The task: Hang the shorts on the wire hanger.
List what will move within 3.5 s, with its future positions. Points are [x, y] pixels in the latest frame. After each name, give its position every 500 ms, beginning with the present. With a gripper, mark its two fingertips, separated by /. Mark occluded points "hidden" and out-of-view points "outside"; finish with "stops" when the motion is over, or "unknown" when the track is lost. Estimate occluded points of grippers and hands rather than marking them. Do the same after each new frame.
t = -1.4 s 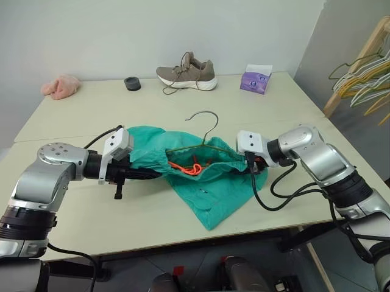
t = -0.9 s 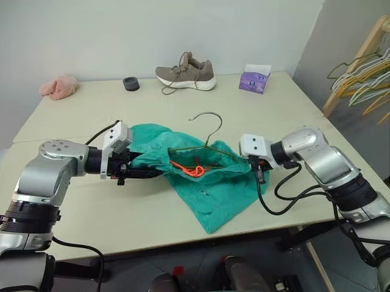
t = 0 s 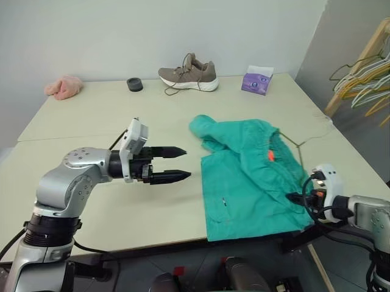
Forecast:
green shorts: [252, 181] [321, 190] [364, 168] [372, 165] [373, 170] [374, 175] [374, 173] [380, 179]
left gripper: [187, 152]/[191, 174] [234, 143]/[239, 172] [257, 118]/[265, 154] [268, 109]/[276, 147] [277, 103]/[284, 143] [283, 99]/[290, 141] [229, 92]/[246, 121] [157, 105]/[184, 117]
right gripper: [286, 196]/[288, 194] outside outside outside outside outside outside [252, 117]/[277, 101]

